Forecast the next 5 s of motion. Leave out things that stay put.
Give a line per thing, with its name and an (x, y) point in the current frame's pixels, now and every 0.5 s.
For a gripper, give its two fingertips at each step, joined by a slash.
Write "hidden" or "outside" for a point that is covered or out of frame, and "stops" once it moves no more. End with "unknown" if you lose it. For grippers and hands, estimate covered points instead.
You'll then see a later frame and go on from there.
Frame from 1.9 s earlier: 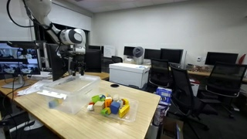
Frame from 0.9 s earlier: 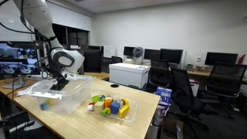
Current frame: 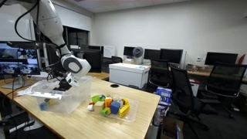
yellow toy block: (51, 102) (51, 101) (56, 93) (67, 82) (80, 71) (93, 68) (103, 75) (106, 83) (107, 89) (106, 93) (108, 92)
gripper: (46, 101)/(54, 99) (47, 100)/(52, 100) (52, 94)/(56, 94) (61, 79)/(66, 80) (75, 68)/(81, 70) (90, 67)/(97, 68) (100, 75)/(107, 76) (103, 84)/(110, 85) (104, 88)/(110, 90) (103, 93)/(109, 95) (104, 92)/(110, 94)

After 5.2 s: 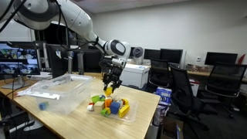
clear plastic bin: (61, 93) (61, 93) (61, 93) (61, 93) (61, 93) (60, 94) (58, 95) (56, 96) (56, 97) (58, 95) (65, 91)
yellow toy block: (108, 91) (110, 91) (108, 95) (107, 97) stops
blue and green toy block: (44, 106) (44, 106) (44, 106) (44, 106) (44, 106) (43, 107) (40, 109) (38, 111) (38, 112) (41, 110) (49, 104)
gripper: (105, 91)/(112, 93) (106, 91)/(113, 93) (104, 94)/(112, 97) (101, 91)/(112, 95) (90, 72)/(99, 75) (74, 75)/(82, 75) (68, 83)/(75, 79) (73, 75)/(77, 72) (65, 76)/(70, 75) (65, 87)/(68, 86) (73, 86)/(74, 85)

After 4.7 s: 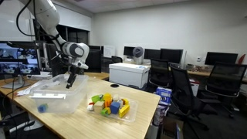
clear plastic bin: (59, 94) (67, 89) (67, 89) (67, 89) (67, 89) (67, 89) stops
blue and green toy block: (42, 108) (52, 102) (54, 102) (54, 102) (54, 102) (53, 102) stops
gripper: (68, 88)/(70, 87) (75, 85)/(76, 84) (74, 88)/(75, 87) (69, 93)/(70, 90) (60, 92)/(66, 89) (55, 95)/(64, 92) (51, 98)/(61, 96) (54, 98)/(63, 95) (57, 96)/(64, 92) (56, 90)/(62, 88) (51, 95)/(59, 93)

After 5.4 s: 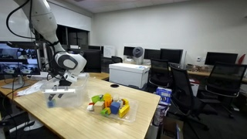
blue and green toy block: (51, 103) (56, 101) (61, 99) (62, 98) (62, 98) (62, 98) (63, 98) (63, 98) (63, 98) (63, 99) (61, 100)
gripper: (50, 99)/(59, 98) (55, 99)/(62, 96) (65, 94)/(70, 90) (65, 92)/(70, 89) (56, 96)/(64, 94) (54, 98)/(64, 97) (54, 97)/(64, 97) (55, 95)/(65, 95) (55, 95)/(65, 95) (54, 96)/(66, 97) (55, 99)/(62, 100)

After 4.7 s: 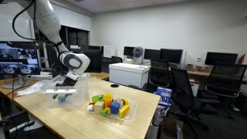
blue and green toy block: (62, 99) (60, 100) (63, 98) (67, 82) (71, 66) (85, 62) (100, 66) (113, 73) (117, 83) (117, 90) (116, 96)
gripper: (54, 98)/(64, 99) (56, 99)/(62, 100) (59, 97)/(64, 98) (60, 83)/(65, 84) (67, 66)/(72, 67) (80, 60)/(85, 62) (99, 66)/(103, 67) (111, 73)/(113, 72) (115, 84)/(116, 83) (115, 92)/(116, 91) (114, 96)/(115, 94)

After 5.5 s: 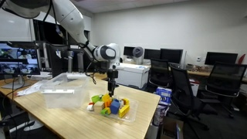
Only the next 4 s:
clear plastic bin: (65, 90) (65, 90) (65, 90) (65, 90) (67, 90) (74, 87) (78, 86) stops
gripper: (110, 97)/(112, 95) (103, 75)/(108, 76) (77, 67)/(86, 72) (62, 73)/(71, 79) (68, 79)/(77, 84) (80, 78)/(89, 81) (86, 78)/(96, 81) (72, 65)/(82, 69) (64, 52)/(76, 57)

